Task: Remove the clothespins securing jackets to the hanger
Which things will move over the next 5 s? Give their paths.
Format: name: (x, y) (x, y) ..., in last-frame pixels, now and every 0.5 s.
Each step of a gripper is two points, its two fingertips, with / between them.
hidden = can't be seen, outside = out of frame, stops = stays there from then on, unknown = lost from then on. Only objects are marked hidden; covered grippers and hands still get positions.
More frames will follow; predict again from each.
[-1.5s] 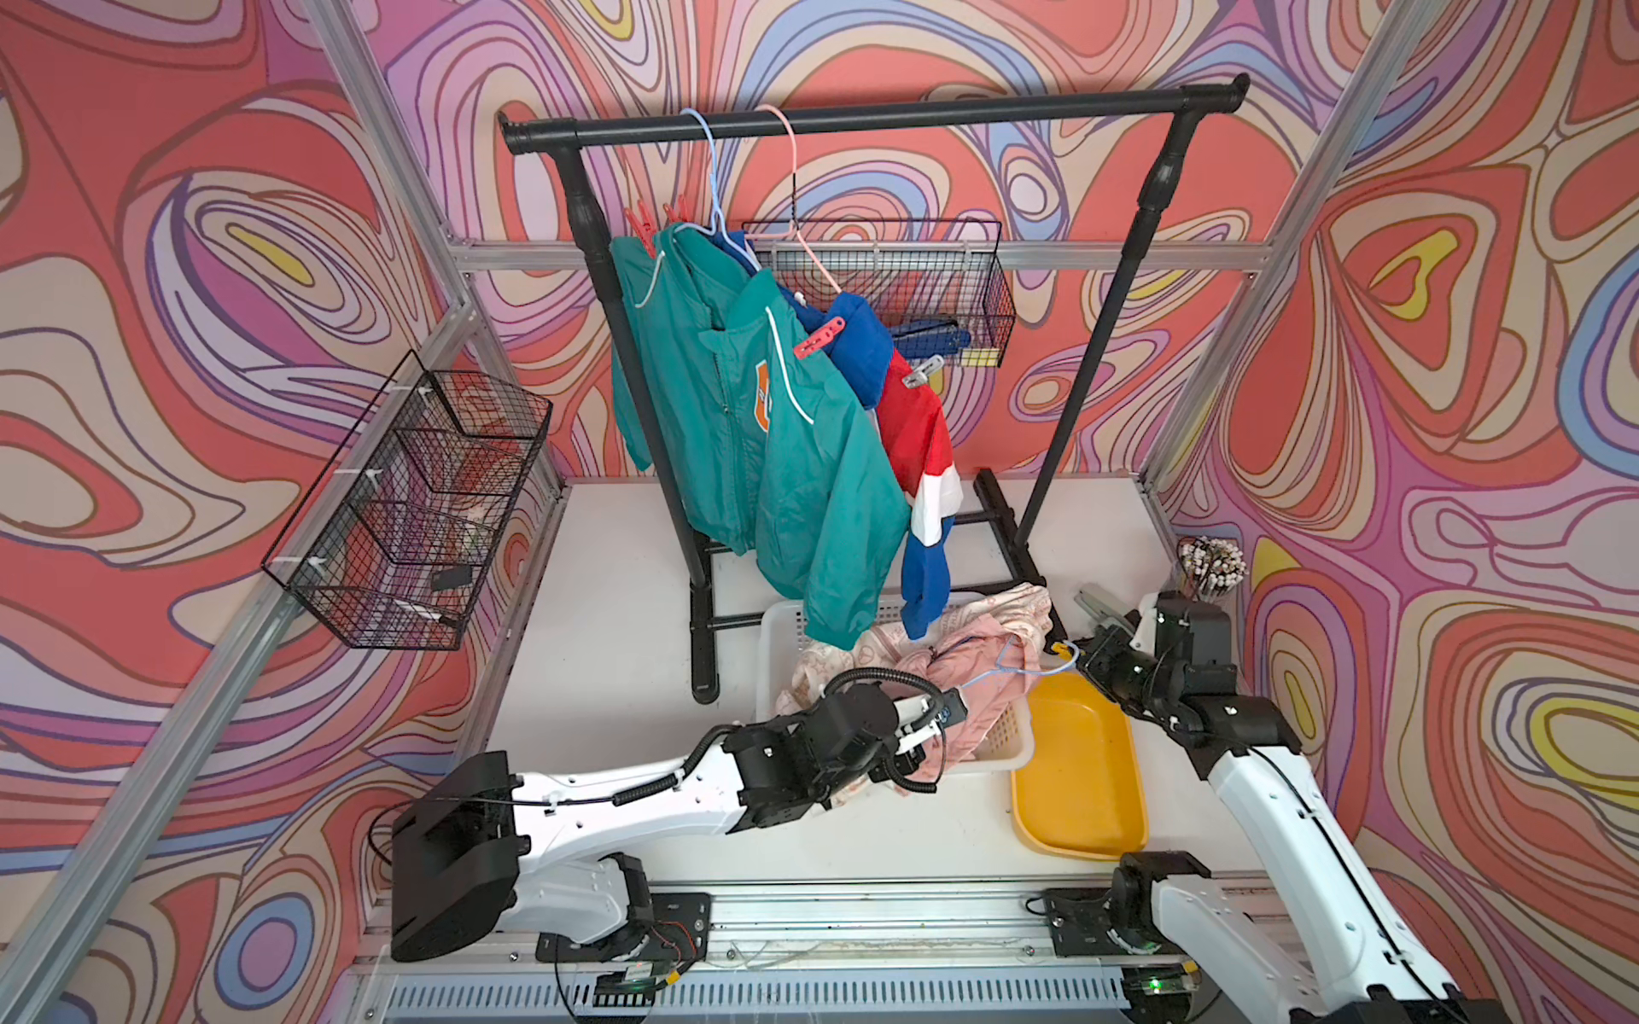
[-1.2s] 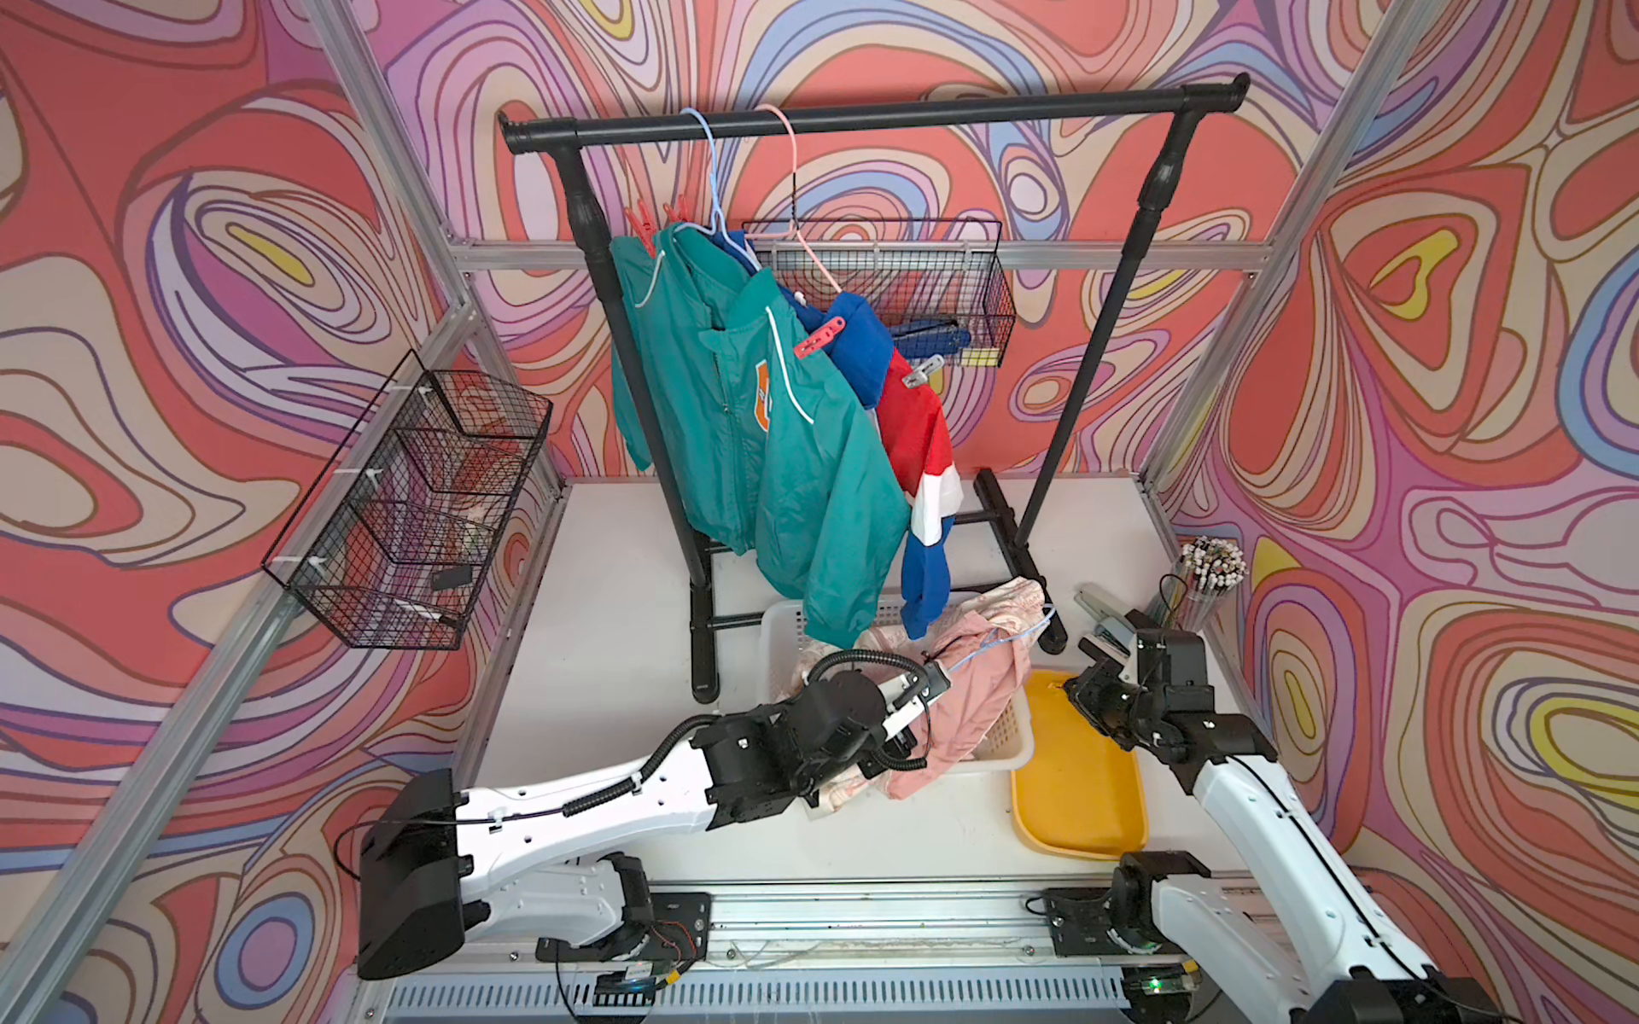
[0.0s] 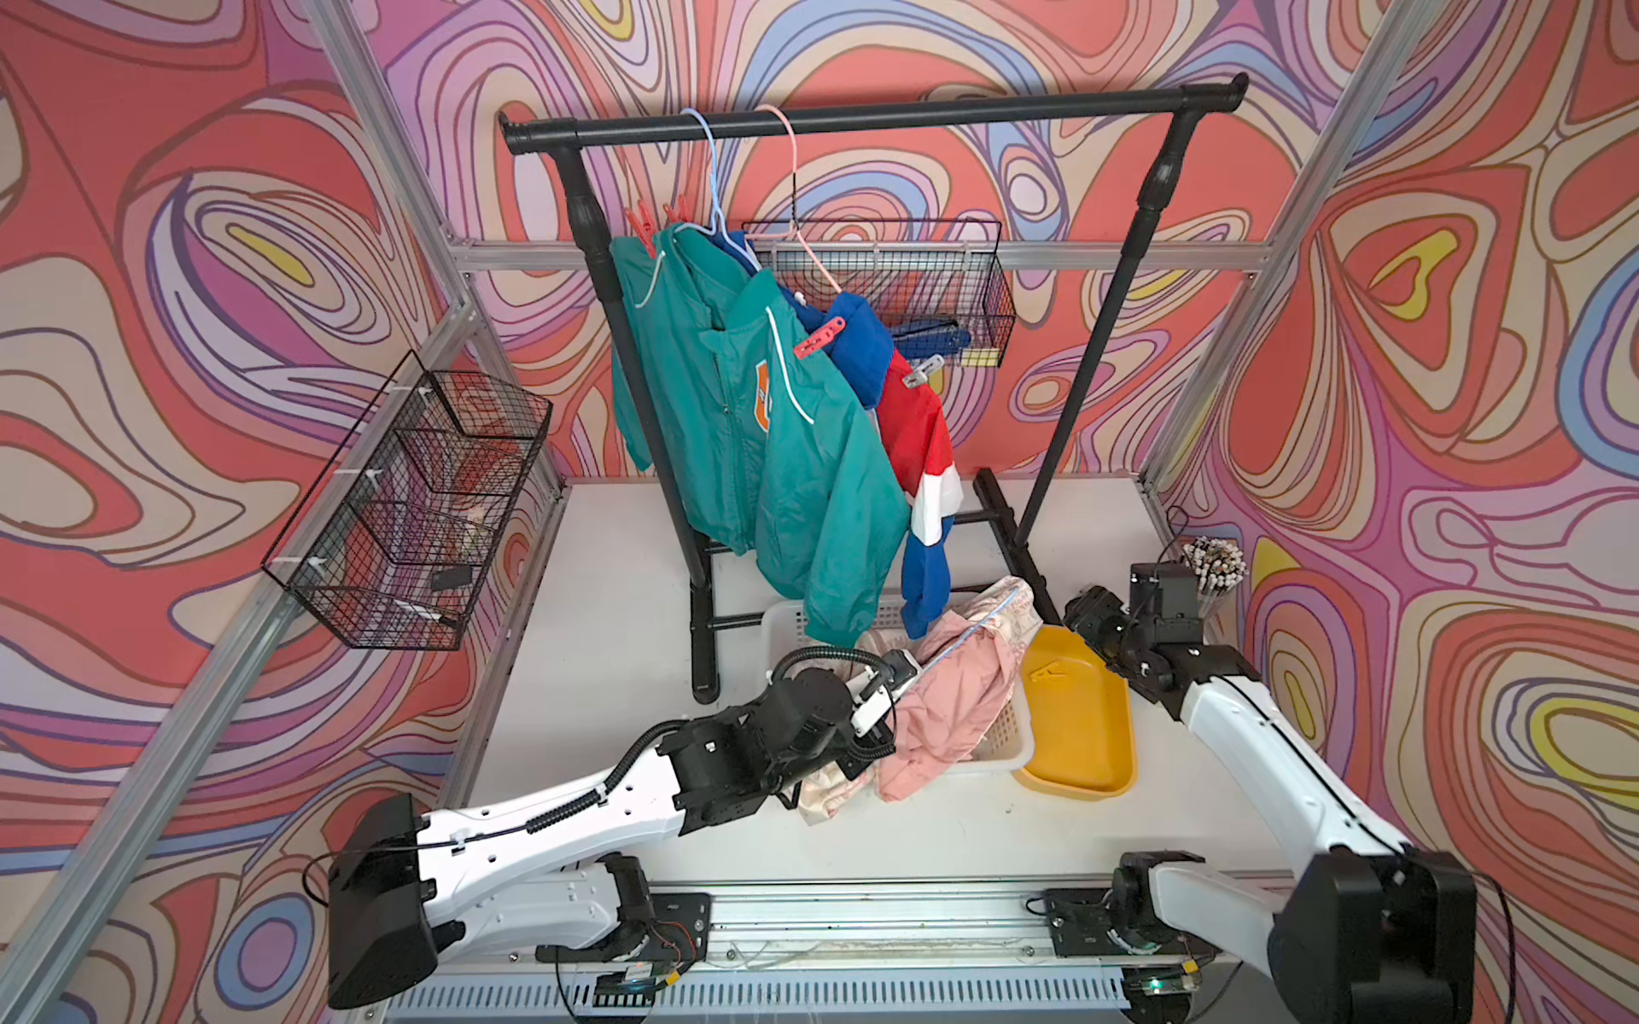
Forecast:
light blue wire hanger: (948, 648) (947, 638) (946, 629) (945, 620) stops
robot's left gripper: (894, 694)/(897, 697) (887, 669)/(890, 672) (893, 663)/(896, 666) (892, 658)/(894, 661) (891, 635)/(905, 649) (806, 611)/(846, 632) (797, 660)/(828, 667) (806, 664)/(829, 668) (808, 663)/(829, 666) (813, 658)/(829, 661) (820, 657)/(821, 657)
robot's right gripper: (1069, 603)/(1100, 632) (1009, 601)/(1037, 607) (942, 583)/(962, 581) (933, 581)/(938, 580) (936, 572)/(939, 571) stops

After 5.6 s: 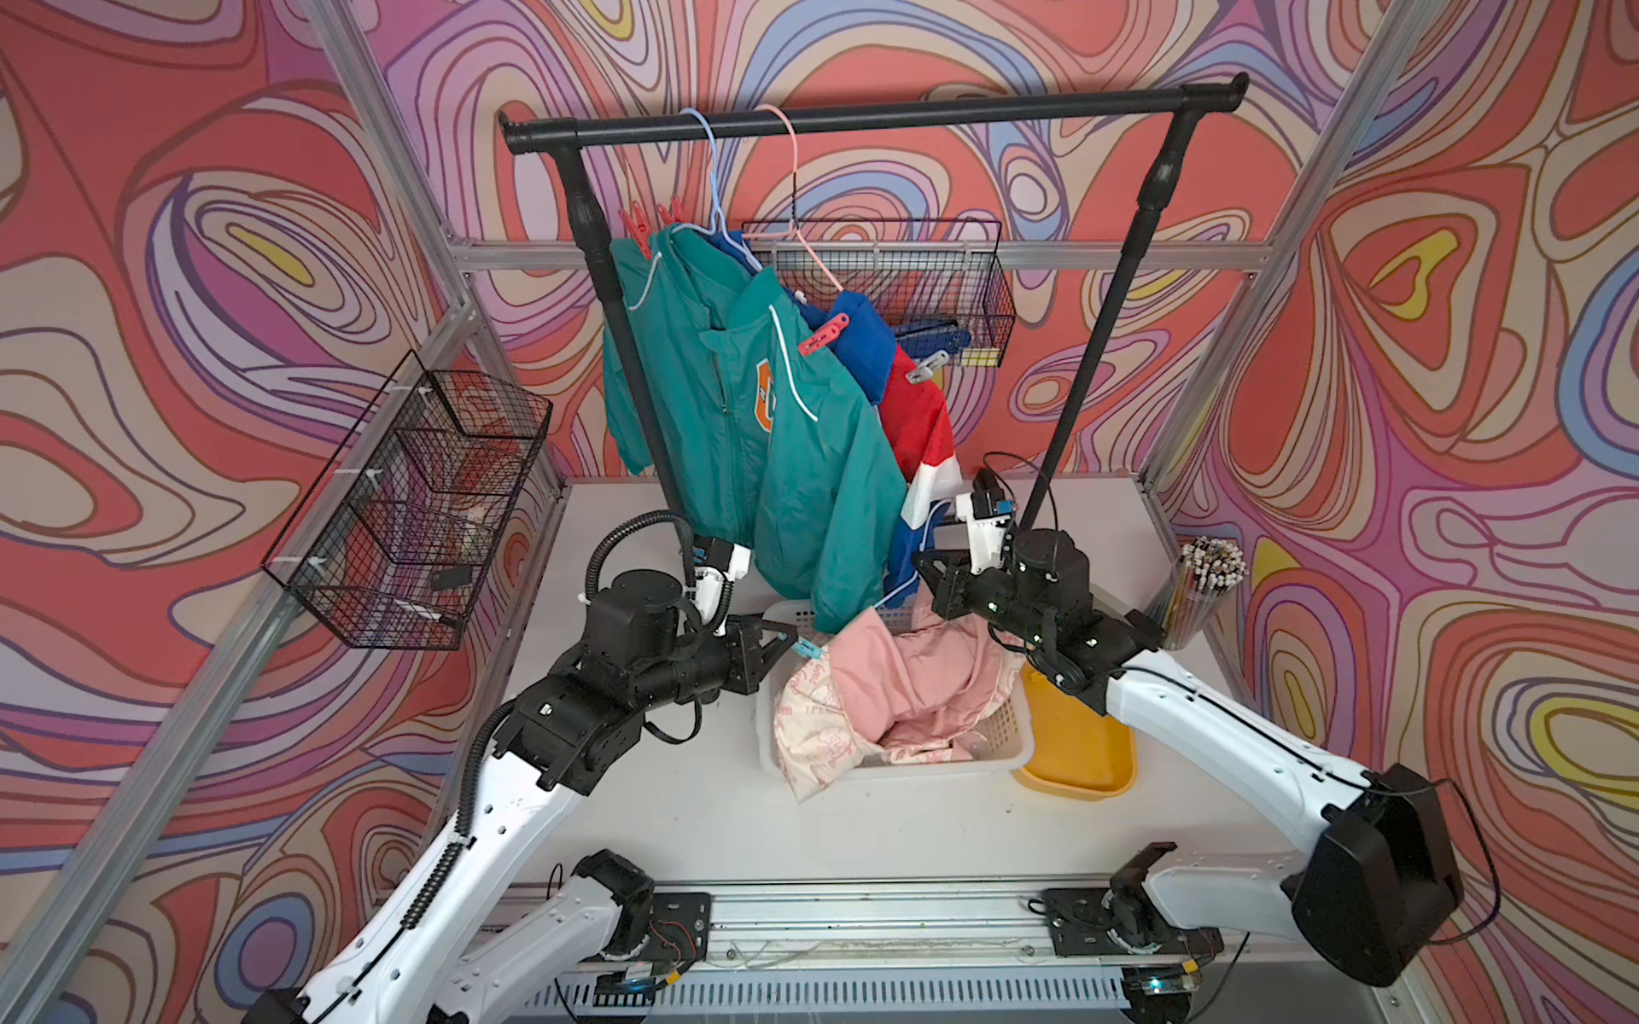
teal clothespin: (807, 648) (809, 652) (827, 641) (841, 632) (843, 630) (843, 632) hidden hidden hidden (1045, 701) (1045, 701)
robot's left gripper: (791, 631)/(794, 632) (791, 635)/(795, 636) (817, 628)/(820, 628) (833, 620)/(835, 620) (832, 618)/(835, 618) (819, 615)/(846, 618) (772, 606)/(827, 620) (752, 630)/(809, 648) (742, 636)/(801, 655) (745, 649)/(804, 667) (746, 654)/(804, 671)
robot's right gripper: (911, 557)/(914, 556) (898, 567)/(929, 562) (885, 596)/(913, 580) (830, 646)/(853, 624) (826, 642)/(833, 635) (832, 637)/(839, 631) (954, 611)/(962, 610) (1024, 662)/(1032, 665) (1036, 696)/(1044, 700) (1039, 659)/(1072, 681) (899, 572)/(928, 570)

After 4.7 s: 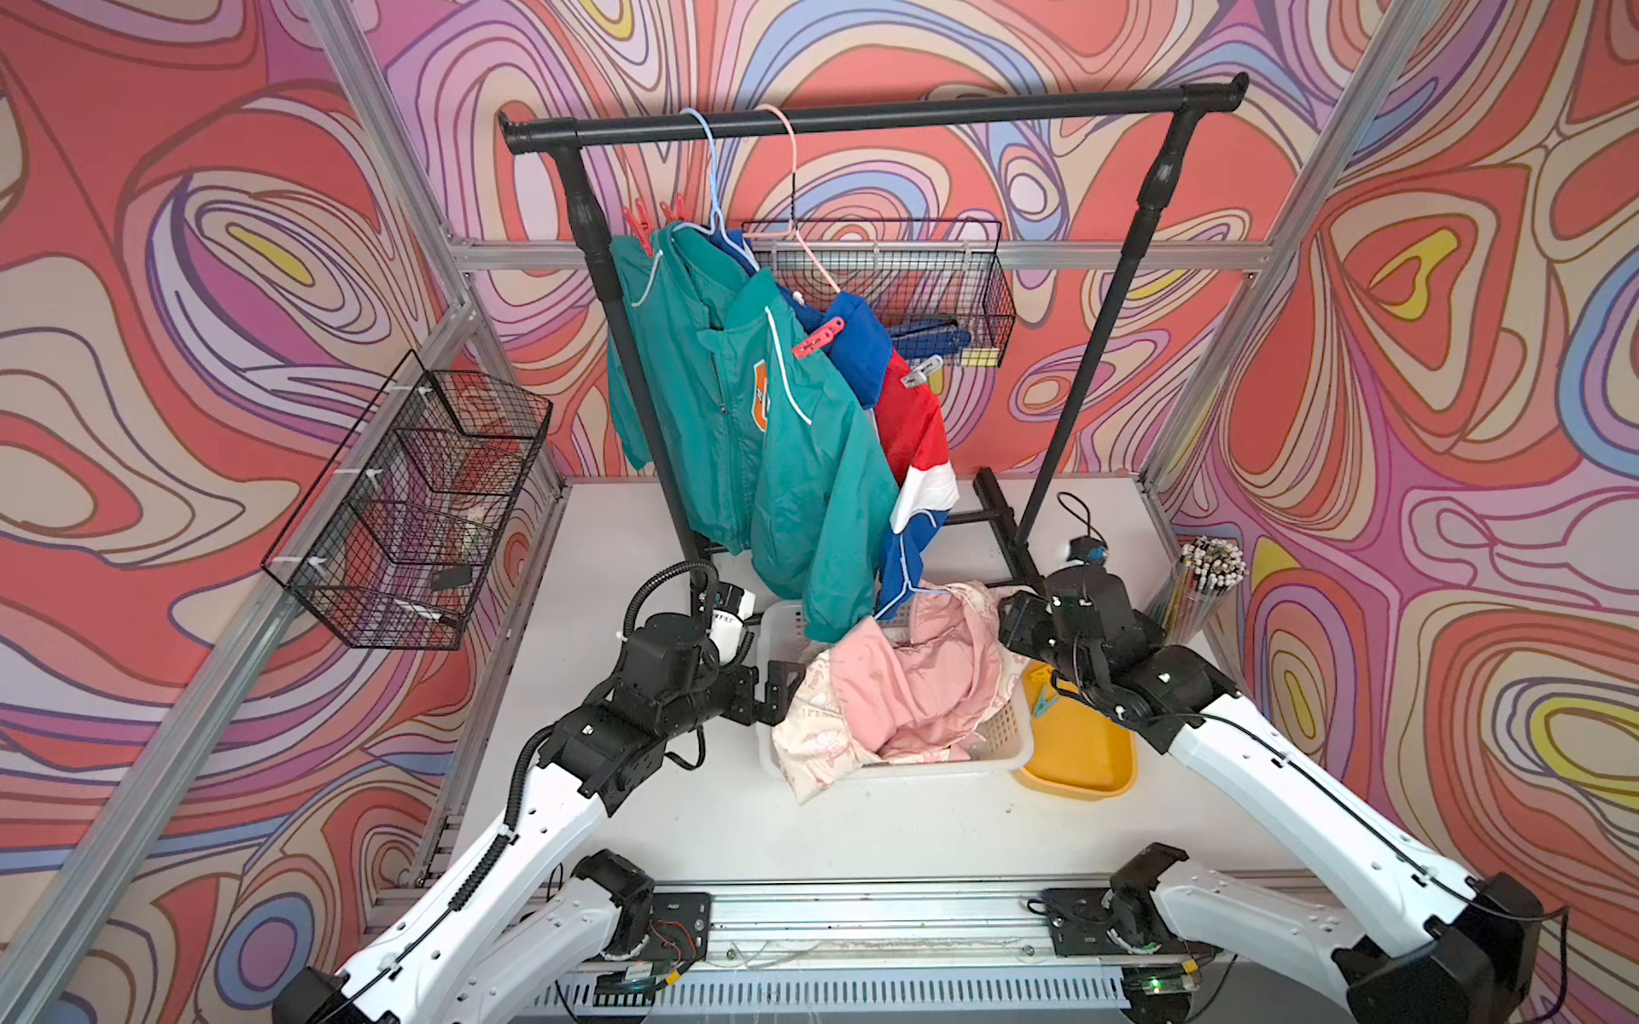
light blue wire hanger: (912, 599) (912, 601) (912, 603) (912, 604) (915, 601) (923, 593) (930, 584) (933, 571) (938, 558) (940, 547) (940, 539)
robot's left gripper: (744, 652)/(803, 669) (745, 653)/(804, 671) (746, 654)/(804, 671) (746, 654)/(804, 671) (748, 654)/(805, 672) (764, 651)/(818, 677) (767, 673)/(818, 711) (800, 689)/(815, 698) (788, 681)/(790, 681) (760, 673)/(762, 674) (753, 674)/(754, 674)
robot's right gripper: (997, 599)/(1029, 609) (879, 564)/(903, 561) (885, 567)/(897, 565) (884, 580)/(898, 578) (897, 579)/(900, 578) (927, 572)/(930, 572) (931, 542)/(934, 542) (933, 536)/(936, 536) (949, 521)/(952, 521) (947, 513)/(949, 513) (943, 507)/(946, 507)

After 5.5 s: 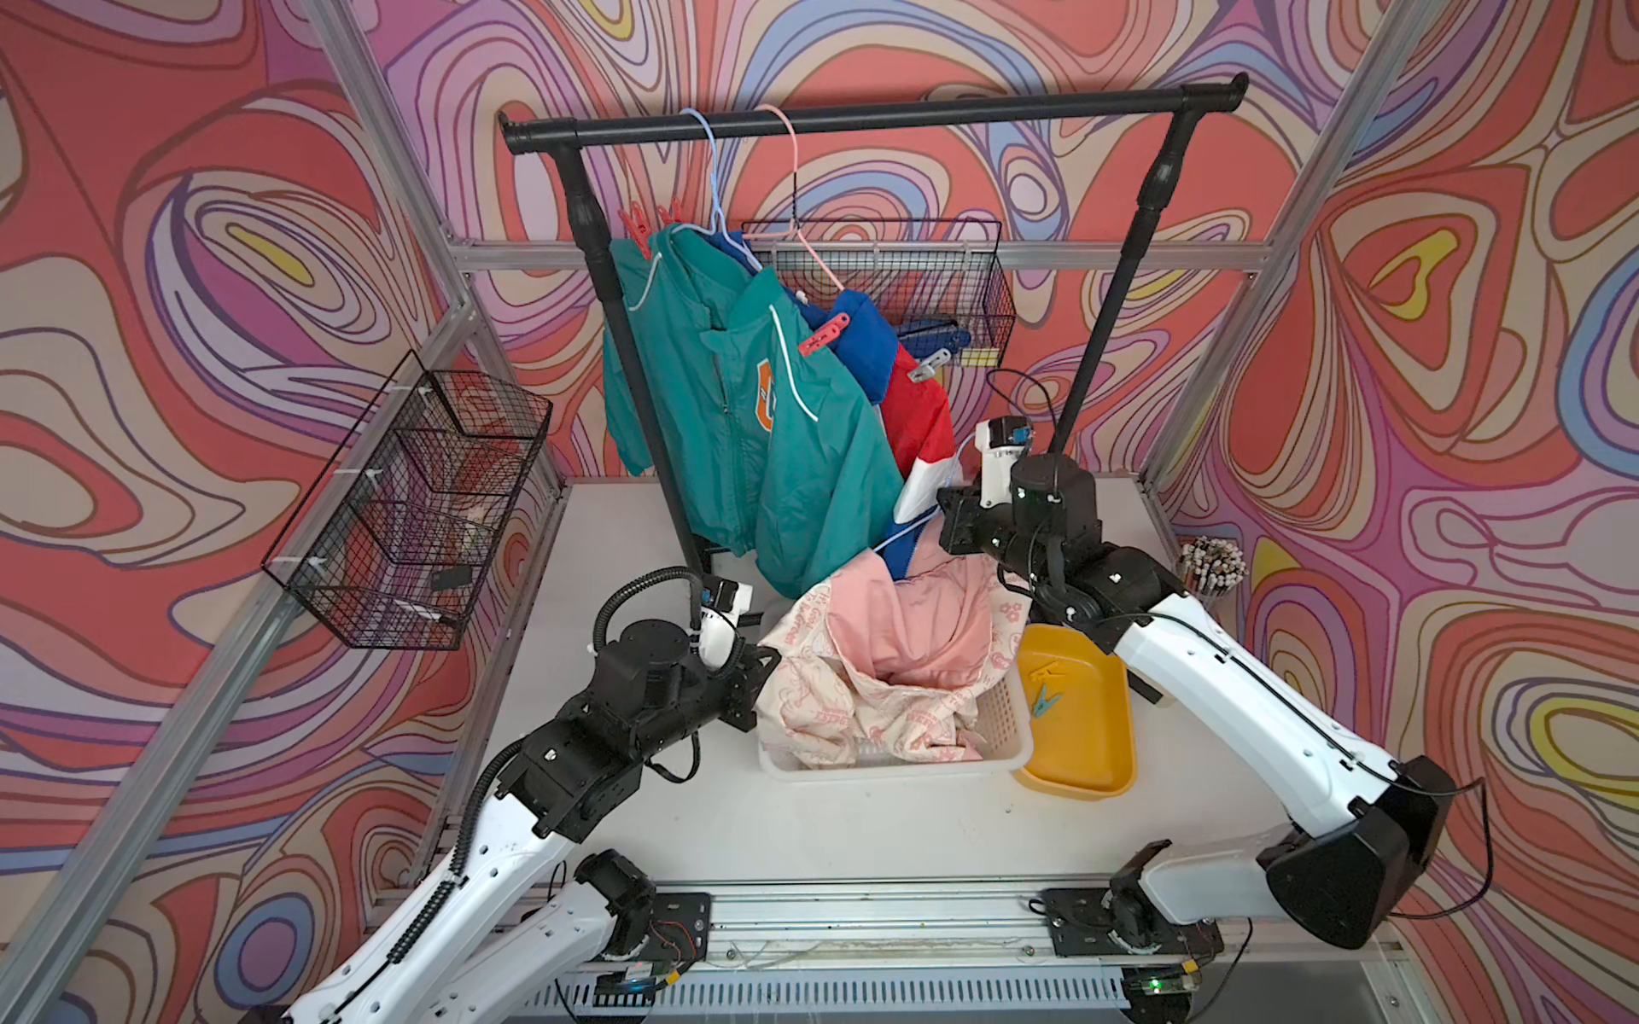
pink jacket: (899, 655) (899, 654) (897, 652) (893, 651) (897, 647) (908, 640) (919, 633) (931, 649) stops
light blue wire hanger: (940, 530) (938, 523) (938, 521) (939, 524) (946, 520) (956, 511) (967, 502) (951, 526) (940, 537) (933, 546) (930, 550)
robot's left gripper: (778, 649)/(779, 650) (775, 647)/(777, 648) (748, 668)/(750, 668) (733, 679)/(734, 679) (724, 681)/(726, 681) (730, 677)/(732, 677) (780, 657)/(781, 658) (796, 662)/(824, 667) (754, 608)/(811, 643) (810, 593)/(849, 619) (831, 604)/(833, 605)
robot's right gripper: (940, 491)/(942, 490) (934, 464)/(937, 463) (964, 468)/(967, 467) (958, 480)/(961, 480) (958, 483)/(961, 483) (967, 480)/(970, 481) (1009, 453)/(1012, 453) (984, 463)/(986, 464) (967, 471)/(969, 471) (952, 479)/(954, 479) (947, 481)/(950, 481)

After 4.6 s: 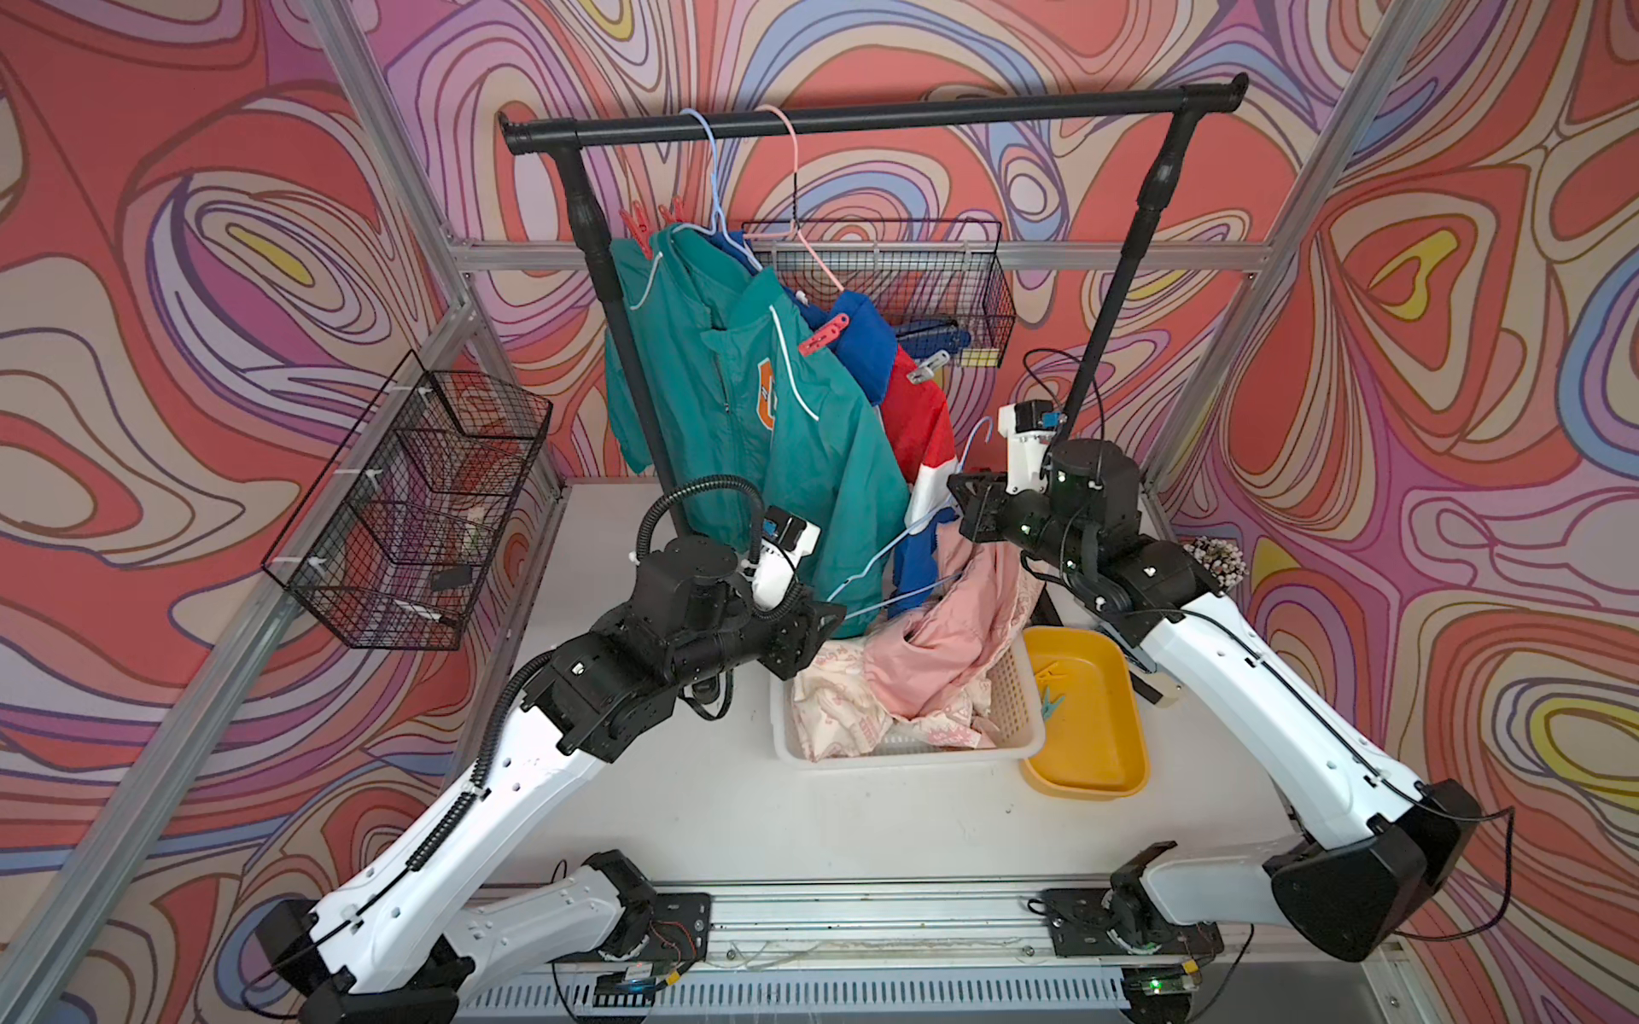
pink jacket: (932, 653) (932, 653) (935, 659) (935, 663) (935, 663) (935, 663) (935, 663) (935, 663) (930, 669) (916, 684) (909, 687)
light blue wire hanger: (932, 548) (930, 550) (920, 566) (917, 533) (981, 371) (995, 228) (997, 245) (984, 284) (972, 288) (973, 292) (960, 290)
robot's left gripper: (817, 592)/(845, 610) (829, 605)/(831, 606) (799, 621)/(802, 622) (765, 622)/(767, 623) (844, 443)/(846, 444) (887, 319)/(890, 319) (913, 340)/(916, 340) (901, 375)/(950, 380) (828, 456)/(904, 498) (732, 586)/(802, 626) (756, 601)/(827, 632)
robot's right gripper: (951, 479)/(953, 479) (940, 482)/(956, 481) (1046, 448)/(1084, 465) (1043, 532)/(1073, 564) (1033, 523)/(1062, 554) (1022, 517)/(1051, 546) (1021, 514)/(1049, 543) (1018, 516)/(1051, 547) (986, 525)/(1019, 550) (910, 589)/(910, 589) (899, 676)/(900, 676)

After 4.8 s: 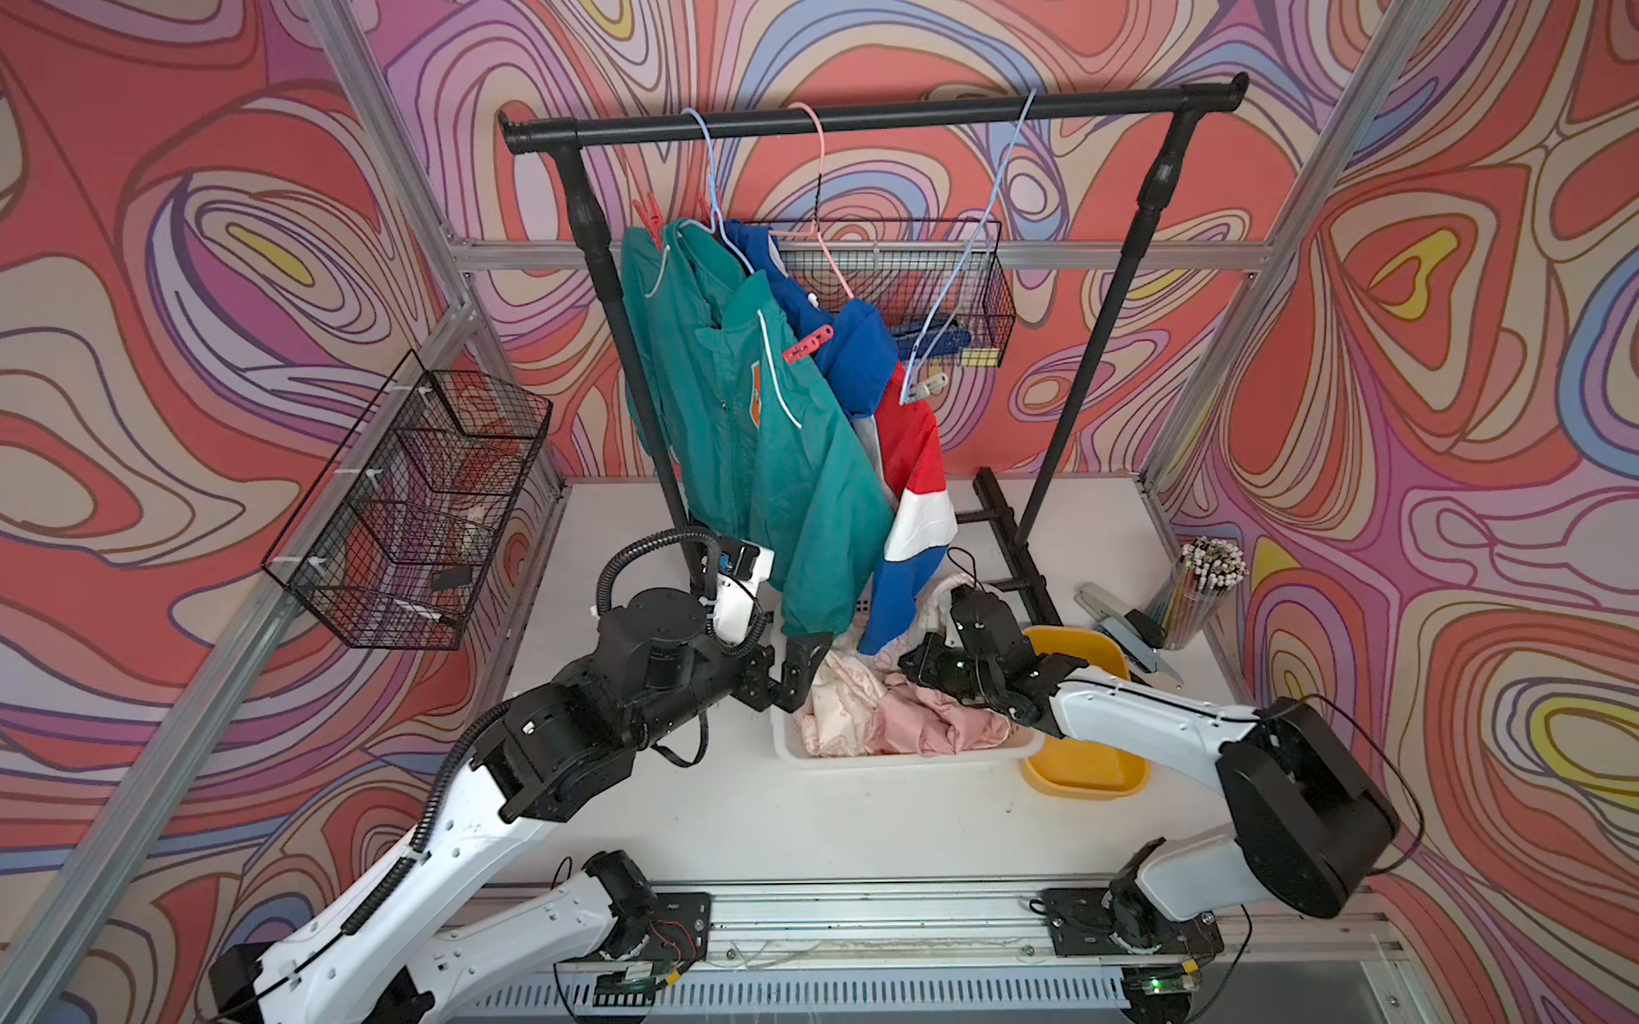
light blue wire hanger: (958, 292) (964, 287) (973, 282) (986, 278) (999, 274) stops
robot's left gripper: (760, 604)/(830, 636) (749, 584)/(821, 607) (709, 601)/(781, 621) (686, 620)/(759, 643) (699, 642)/(767, 671) (700, 647)/(768, 675) (695, 649)/(763, 676) stops
robot's right gripper: (900, 663)/(902, 664) (896, 644)/(925, 657) (897, 511)/(943, 511) (790, 443)/(837, 424) (806, 393)/(856, 373) (803, 403)/(832, 389) (776, 410)/(808, 394) (789, 388)/(821, 373) (787, 381)/(809, 371) (791, 382)/(794, 381) (803, 352)/(806, 351)

